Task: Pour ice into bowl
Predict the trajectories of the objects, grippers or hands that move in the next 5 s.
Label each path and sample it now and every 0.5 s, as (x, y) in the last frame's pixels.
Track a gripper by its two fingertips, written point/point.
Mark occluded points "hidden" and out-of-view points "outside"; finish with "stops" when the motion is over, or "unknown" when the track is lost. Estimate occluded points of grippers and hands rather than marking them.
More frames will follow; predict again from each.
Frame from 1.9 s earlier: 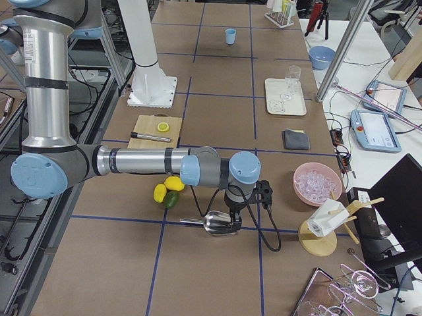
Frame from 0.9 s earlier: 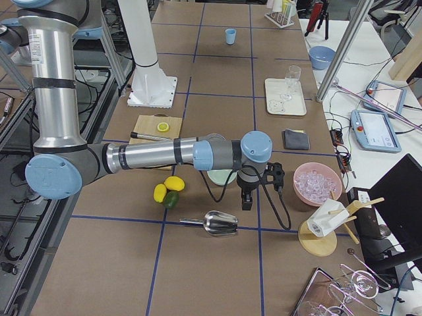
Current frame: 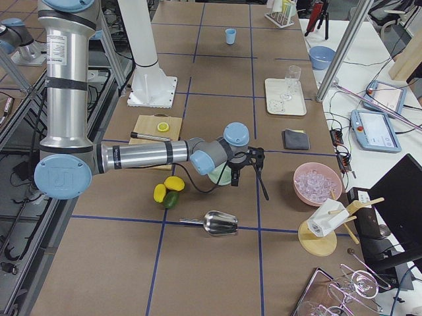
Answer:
pale green bowl: (221, 174) (221, 174) (221, 174) (222, 169) (225, 156) (227, 141) (227, 112) (228, 83) (229, 67) stops
robot's left gripper: outside outside/(245, 0) outside/(244, 3) outside/(244, 5) (244, 2)/(242, 8) (234, 12)/(232, 18) (227, 15)/(226, 21) (224, 17)/(224, 24) (220, 23)/(220, 30) stops
robot's right gripper: (236, 164)/(234, 183) (224, 170)/(221, 188) (219, 174)/(217, 190) (219, 179)/(218, 191) (220, 178)/(220, 178) (225, 147)/(225, 148) (227, 112)/(226, 112) (222, 83)/(222, 84) (225, 73)/(225, 74) stops

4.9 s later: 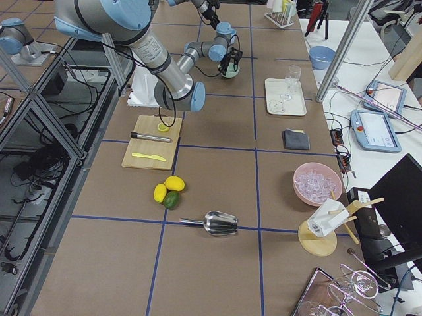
light blue cup: (230, 36) (230, 36) (230, 36) (230, 36) (230, 36) (231, 36) (232, 35) (233, 35) (234, 37) (235, 40) (236, 43)
robot's left gripper: (221, 25)/(221, 32) (224, 29)/(224, 36) (227, 28)/(227, 36) (229, 32)/(229, 40) (230, 33)/(231, 41) (231, 35)/(231, 43) (232, 35)/(232, 42) (234, 35)/(233, 40) (236, 36)/(234, 42) (239, 41)/(236, 48) (241, 41)/(237, 49)
robot's right gripper: (225, 74)/(224, 74) (227, 65)/(222, 72) (228, 60)/(222, 69) (227, 62)/(221, 71) (228, 64)/(222, 73) (227, 66)/(221, 75) (226, 67)/(220, 77) (224, 70)/(218, 80) (220, 76)/(215, 86) (222, 80)/(218, 91) (225, 82)/(221, 93)

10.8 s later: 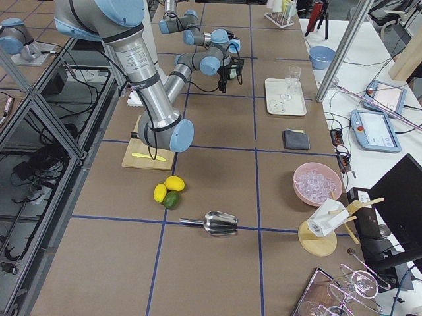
light blue cup: (233, 45) (232, 42) (231, 39) (230, 36) stops
robot's left gripper: (238, 39)/(235, 48) (238, 37)/(234, 46) (236, 37)/(231, 46) (234, 34)/(230, 42) (232, 34)/(229, 41) (231, 35)/(230, 40) (231, 35)/(230, 40) (230, 33)/(229, 40) (229, 31)/(227, 39) (227, 25)/(225, 32) (232, 19)/(229, 26)

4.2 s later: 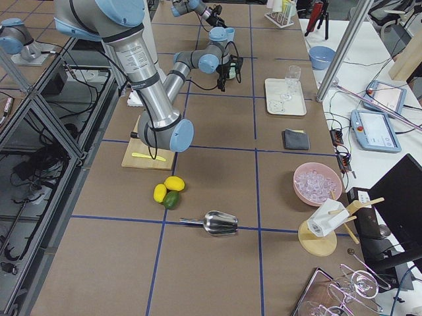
pale green bowl: (228, 70) (228, 70) (228, 70) (228, 70) (228, 70) (229, 69) (230, 68) (231, 83) (232, 107) (231, 131) (227, 150)
robot's left gripper: (228, 29)/(226, 36) (228, 22)/(225, 29) (237, 18)/(233, 25) (246, 13)/(242, 21) (246, 12)/(241, 21) (244, 10)/(240, 18) (242, 11)/(237, 18) (238, 9)/(233, 15) outside/(240, 4) outside/(242, 1) outside/(242, 1)
robot's right gripper: (227, 79)/(223, 91) (225, 78)/(221, 90) (227, 75)/(224, 86) (232, 69)/(229, 80) (230, 69)/(227, 79) (226, 76)/(224, 80) (228, 75)/(228, 75) (232, 81)/(231, 82) (236, 104)/(236, 105) (231, 142)/(231, 143) (221, 171)/(221, 172)

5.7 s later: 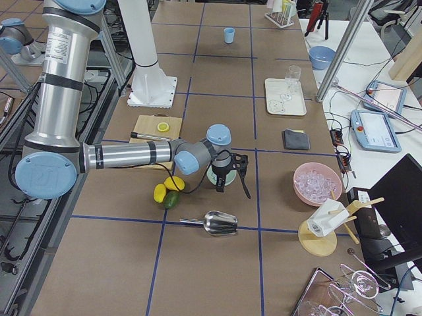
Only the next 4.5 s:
robot's right gripper: (224, 179)/(222, 191) (227, 186)/(230, 206) (223, 194)/(227, 216) (221, 196)/(224, 219) (221, 198)/(223, 222) (220, 197)/(220, 221) (225, 197)/(225, 222) (226, 198)/(226, 222) (228, 197)/(228, 221) (229, 196)/(229, 220)

